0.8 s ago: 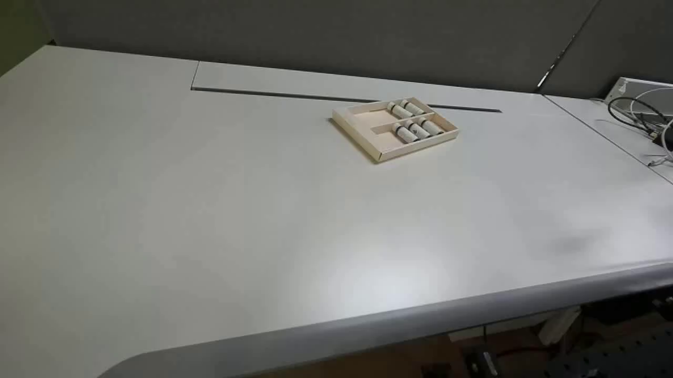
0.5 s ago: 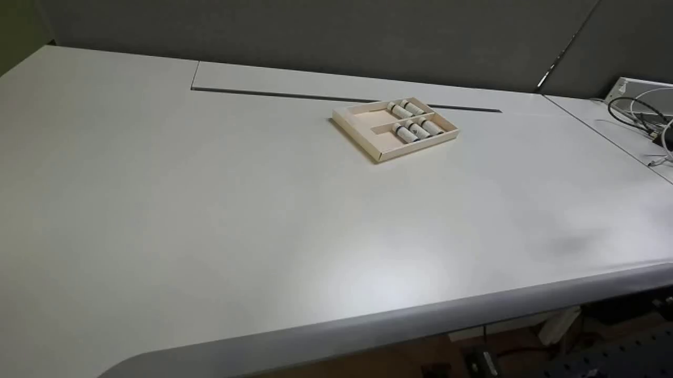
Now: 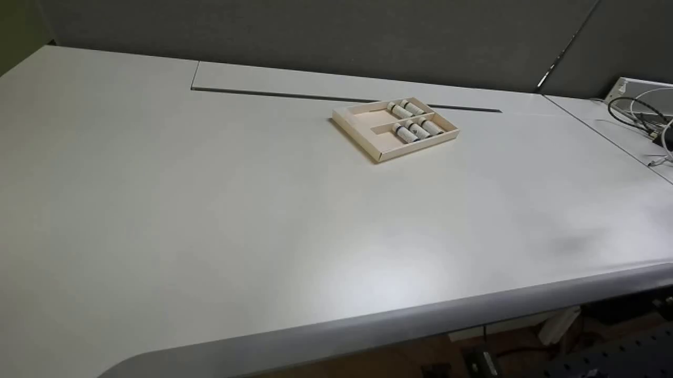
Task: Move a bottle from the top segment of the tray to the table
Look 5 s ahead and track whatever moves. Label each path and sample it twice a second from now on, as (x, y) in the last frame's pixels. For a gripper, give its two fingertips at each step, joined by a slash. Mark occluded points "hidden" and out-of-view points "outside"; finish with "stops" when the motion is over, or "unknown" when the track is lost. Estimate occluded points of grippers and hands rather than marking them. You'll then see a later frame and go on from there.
gripper: outside outside (608, 1)/(575, 7) outside (507, 10)/(481, 6) (507, 10)/(480, 5) (479, 15)/(453, 10) (434, 47)/(411, 47) (416, 75)/(396, 78) (408, 92)/(391, 97) (402, 101)/(387, 106)

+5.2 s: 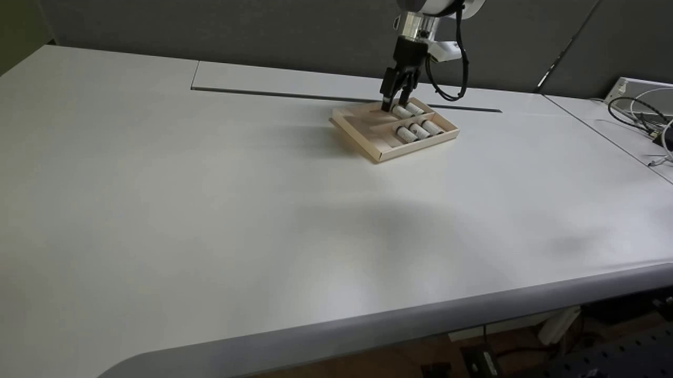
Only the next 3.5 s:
small white bottle: (400, 111) (397, 111) (415, 99) (435, 85) (455, 71) (457, 100) (458, 124) (458, 123)
gripper: (401, 105)/(386, 111) (396, 111)/(388, 114) (399, 108)/(395, 110) (415, 70)/(411, 71) (457, 71)/(452, 72) (465, 108)/(459, 108) (458, 121)/(452, 122) (467, 100)/(452, 102)

